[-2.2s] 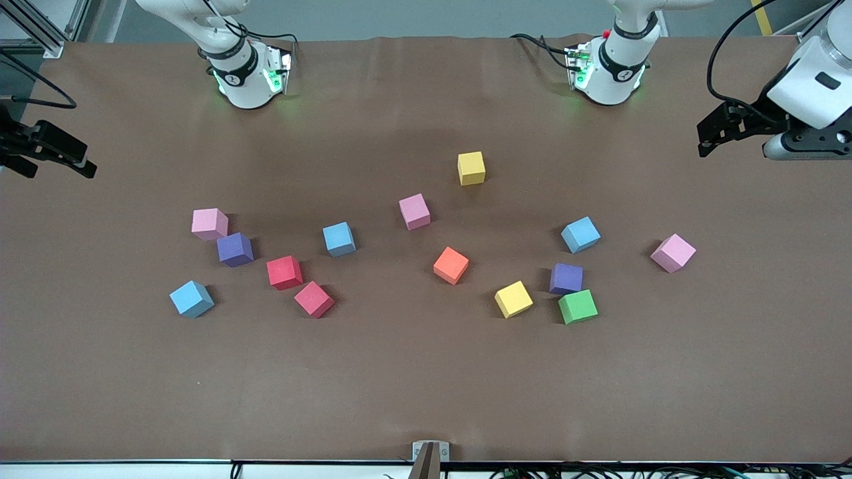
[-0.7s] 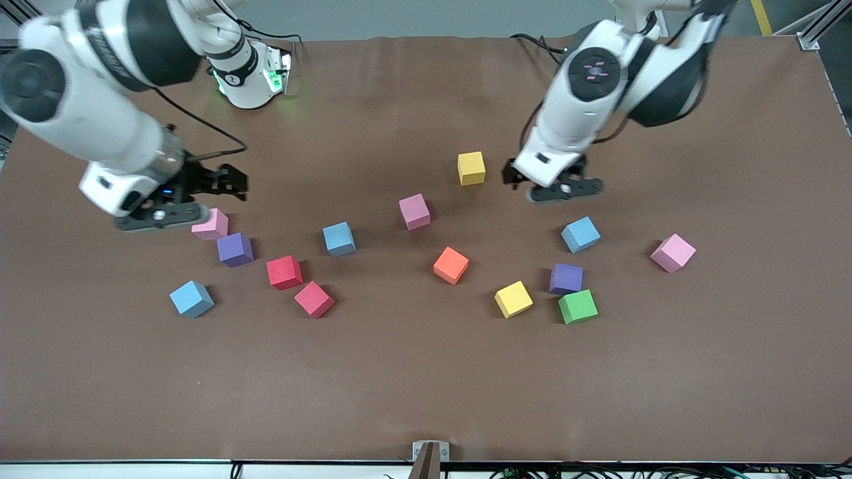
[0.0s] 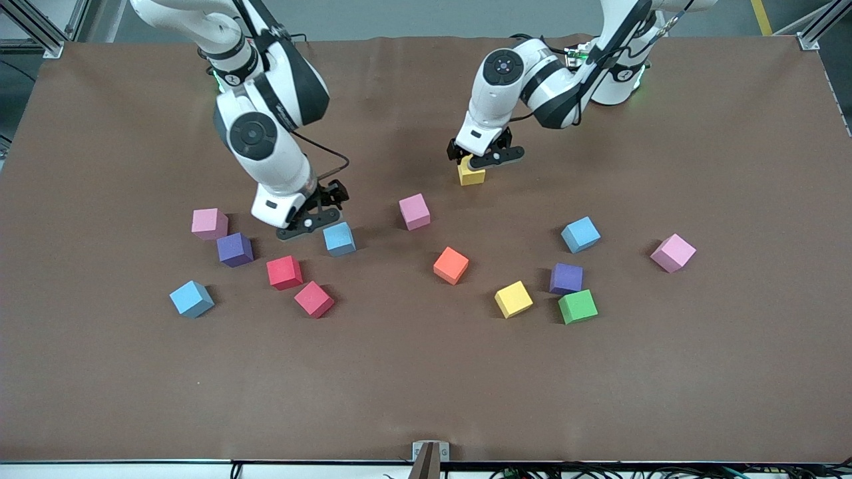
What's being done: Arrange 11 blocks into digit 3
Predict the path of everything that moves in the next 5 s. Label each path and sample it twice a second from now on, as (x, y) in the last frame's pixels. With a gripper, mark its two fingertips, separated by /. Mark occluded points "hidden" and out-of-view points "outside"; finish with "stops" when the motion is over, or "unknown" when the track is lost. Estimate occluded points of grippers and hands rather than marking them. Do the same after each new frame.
yellow block: (471, 168) (471, 168) (465, 169) (453, 168) (435, 166) (432, 172) (430, 173) (430, 173) hidden hidden hidden
light blue block: (339, 239) (339, 239) (339, 239) (339, 239) (339, 239) (339, 239) (336, 232) (334, 217) (349, 201) (371, 186) (386, 178)
robot's left gripper: (459, 163)/(491, 155) (457, 168)/(487, 159) (458, 167)/(480, 162) (443, 162)/(460, 159) (425, 164)/(443, 163) (421, 169)/(439, 168) (420, 169)/(438, 168) (414, 167)/(443, 166) (416, 187)/(449, 182) (408, 202)/(441, 192) (407, 215)/(439, 204)
robot's right gripper: (301, 220)/(338, 206) (323, 230)/(356, 216) (321, 233)/(354, 220) (322, 239)/(354, 226) (324, 240)/(353, 229) (326, 241)/(346, 231) (320, 234)/(336, 218) (319, 222)/(331, 203) (335, 210)/(340, 190) (368, 191)/(369, 172) (378, 185)/(378, 166)

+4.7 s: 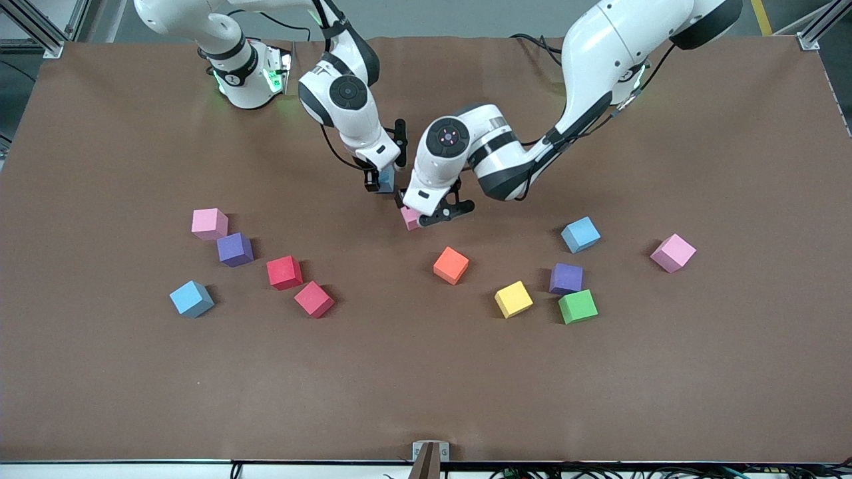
light blue block: (382, 180) (389, 176) (398, 173) (403, 172) stops
pink block: (414, 212) (414, 212) (414, 212) (414, 212) (414, 212) (414, 217) (465, 231) (507, 224) (493, 222) (478, 211) (468, 199)
robot's left gripper: (408, 206)/(441, 195) (408, 217)/(438, 204) (407, 225)/(436, 211) (404, 225)/(433, 211) (401, 220)/(427, 208) (405, 225)/(423, 217) (463, 244)/(479, 230) (506, 236)/(515, 217) (502, 236)/(502, 216) (485, 216)/(481, 198) (472, 206)/(470, 188)
robot's right gripper: (376, 187)/(375, 168) (382, 184)/(382, 165) (390, 181)/(391, 163) (397, 179)/(398, 161) (402, 178)/(403, 159) (402, 178)/(403, 160) (402, 178)/(403, 160) (403, 180)/(403, 161) (402, 182)/(403, 164) (392, 187)/(393, 158) (356, 195)/(365, 161)

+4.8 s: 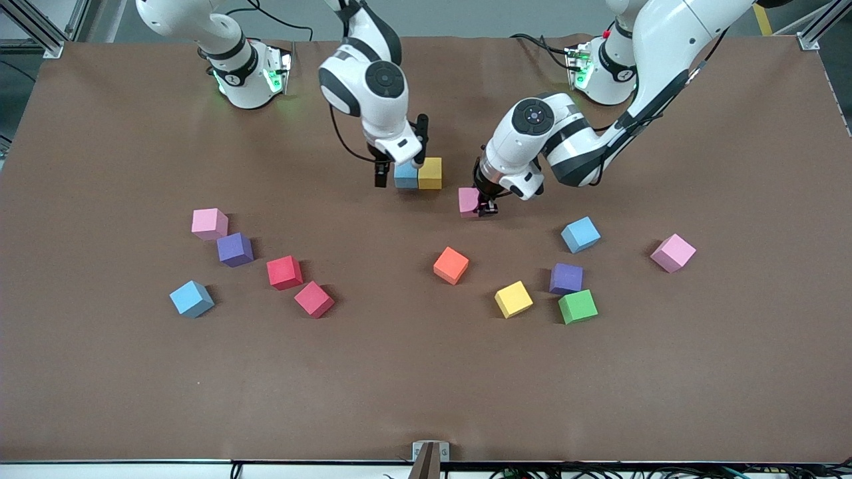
pink block: (470, 202) (466, 194) (463, 186) (459, 180) (457, 176) stops
red block: (314, 299) (314, 299) (314, 299) (314, 299) (314, 299) (317, 297) (322, 292) (355, 258) (385, 222) (396, 205) (402, 198)
robot's left gripper: (477, 212)/(474, 193) (469, 203)/(468, 185) (468, 193)/(469, 176) (461, 187)/(462, 170) (459, 184)/(459, 167) (458, 183)/(458, 166) (457, 182)/(457, 165) (455, 181)/(456, 164) (455, 185)/(455, 155) (450, 183)/(451, 153) (453, 179)/(454, 148)
robot's right gripper: (382, 182)/(385, 152) (310, 226)/(329, 191) (298, 268)/(322, 236) (305, 293)/(329, 263) (300, 308)/(324, 280) (303, 309)/(327, 281) (315, 301)/(331, 284) (348, 262)/(368, 251) (377, 222)/(398, 217) (386, 211)/(407, 209) (393, 202)/(413, 200)

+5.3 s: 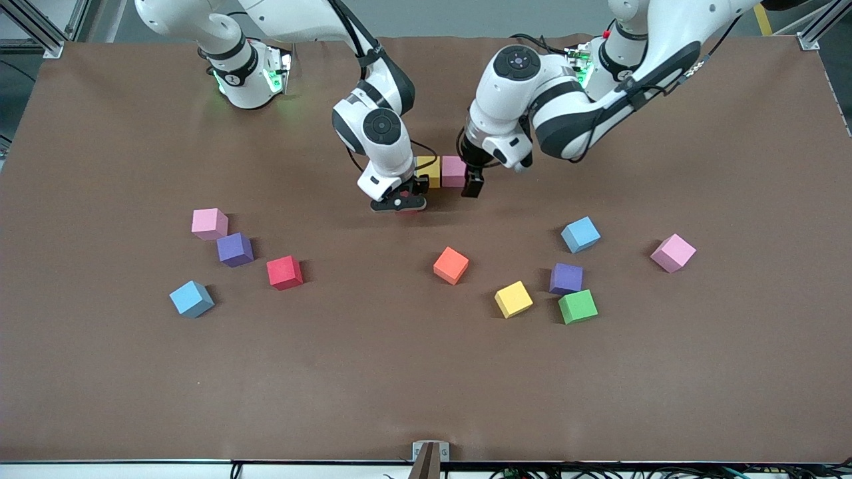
red block: (285, 273) (285, 273) (285, 273) (285, 273) (285, 273) (285, 273) (290, 272) (299, 271) (333, 260) (386, 235) (399, 229)
orange block: (451, 265) (451, 265) (451, 265) (451, 265) (451, 265) (451, 266) (452, 268) (452, 270) (462, 280) (482, 289) (490, 291)
robot's left gripper: (465, 195)/(465, 163) (491, 235)/(488, 199) (464, 266)/(469, 230) (445, 266)/(459, 233) (443, 263)/(461, 234) (447, 275)/(465, 247) (443, 276)/(462, 248) (445, 273)/(457, 255) (454, 287)/(467, 269) (476, 296)/(490, 278) (484, 298)/(496, 278)
robot's right gripper: (394, 198)/(415, 196) (394, 196)/(414, 194) (386, 193)/(420, 191) (335, 221)/(372, 216) (275, 263)/(311, 252) (265, 276)/(300, 264) (267, 277)/(300, 265) (278, 276)/(299, 268) (321, 262)/(343, 254) (377, 237)/(399, 233) (388, 232)/(410, 230)

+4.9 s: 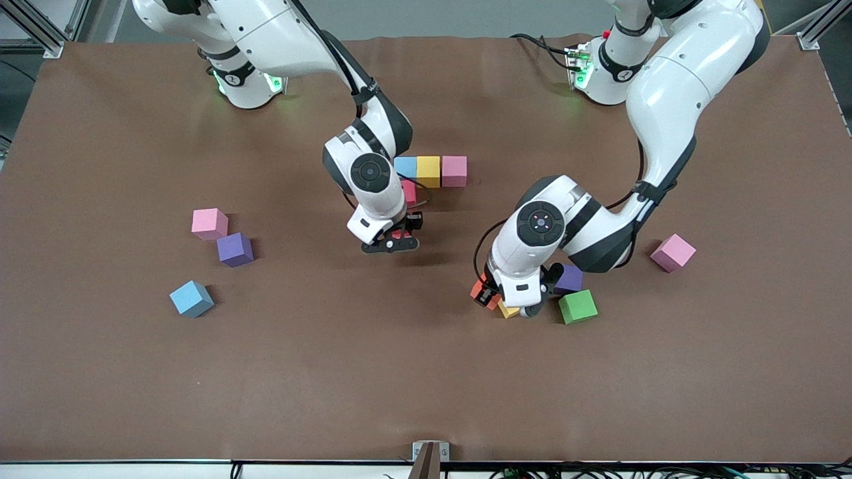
orange block: (489, 291) (496, 287) (492, 283) (489, 280) (486, 278) (483, 277) (479, 276) (469, 271) (457, 263) (450, 255) (442, 242)
robot's left gripper: (483, 298)/(496, 279) (495, 298)/(506, 277) (486, 293)/(497, 272) (479, 287)/(490, 266) (481, 284)/(493, 263) (482, 287)/(493, 266) (478, 285)/(489, 264) (469, 283)/(475, 260) (455, 274)/(457, 252) (453, 267)/(450, 247) (445, 253)/(443, 234)
robot's right gripper: (387, 233)/(409, 231) (393, 227)/(413, 225) (393, 225)/(413, 223) (396, 220)/(416, 218) (396, 219)/(416, 216) (395, 217)/(416, 214) (377, 217)/(412, 215) (305, 221)/(344, 215) (237, 226)/(273, 213) (211, 245)/(247, 231) (208, 254)/(243, 240)

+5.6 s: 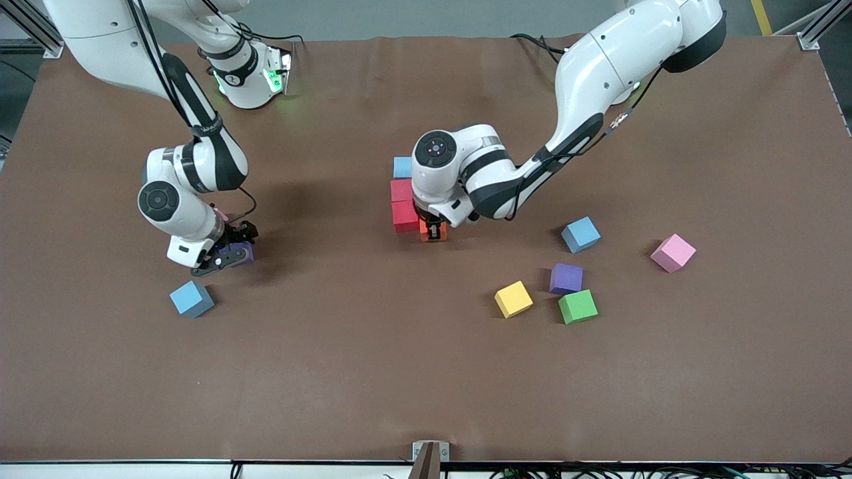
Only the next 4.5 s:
purple block: (236, 250) (248, 253) (273, 255) (330, 254) (362, 260) (367, 264) (371, 267) (375, 269) (377, 269) (387, 266)
robot's left gripper: (432, 235)/(431, 215) (432, 228)/(432, 209) (431, 225)/(430, 206) (429, 223)/(428, 204) (427, 223)/(427, 204) (429, 226)/(428, 207) (426, 224)/(426, 205) (427, 227)/(427, 204) (430, 230)/(429, 199) (432, 212)/(434, 180)
robot's right gripper: (219, 254)/(250, 241) (228, 255)/(248, 245) (260, 258)/(282, 248) (322, 253)/(345, 246) (355, 256)/(377, 252) (362, 260)/(384, 258) (362, 263)/(383, 261) (363, 264)/(384, 262) (366, 264)/(387, 262) (376, 259)/(397, 258)

